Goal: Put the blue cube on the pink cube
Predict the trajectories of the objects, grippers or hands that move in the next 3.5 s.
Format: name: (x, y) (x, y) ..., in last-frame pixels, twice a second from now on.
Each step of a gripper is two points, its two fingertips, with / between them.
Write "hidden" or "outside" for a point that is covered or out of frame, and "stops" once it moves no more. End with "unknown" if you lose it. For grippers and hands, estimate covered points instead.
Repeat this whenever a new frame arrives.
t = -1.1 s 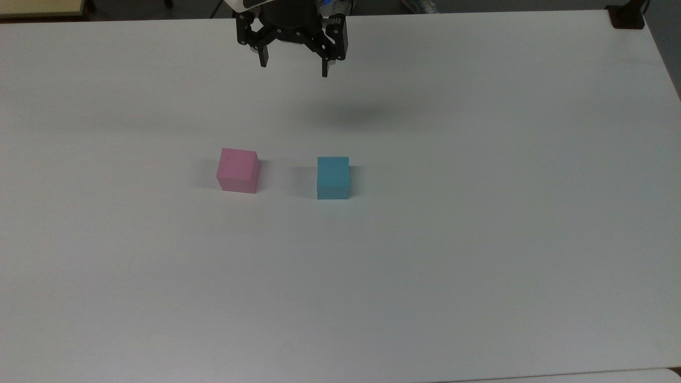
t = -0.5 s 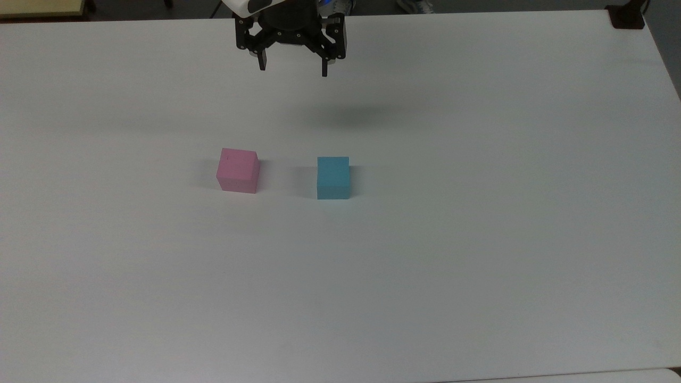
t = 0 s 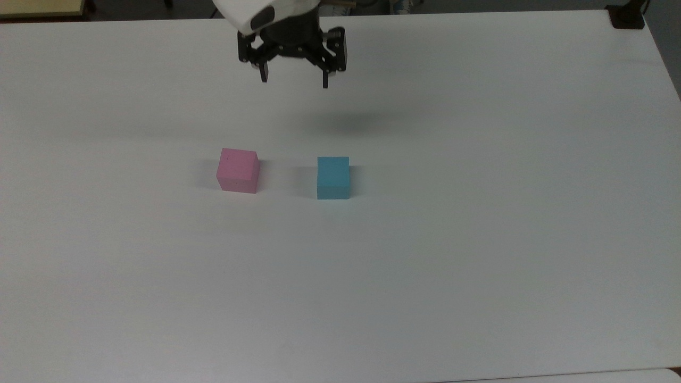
blue cube: (333, 178) (333, 178) (333, 178) (332, 177) (312, 170) (252, 162) (233, 154) (234, 152)
gripper: (268, 80)/(323, 85) (303, 149)/(351, 151) (305, 166)/(351, 168) (313, 179)/(351, 180) (299, 170)/(329, 172) (234, 160)/(264, 163) (220, 156)/(251, 160) (207, 147)/(256, 153)

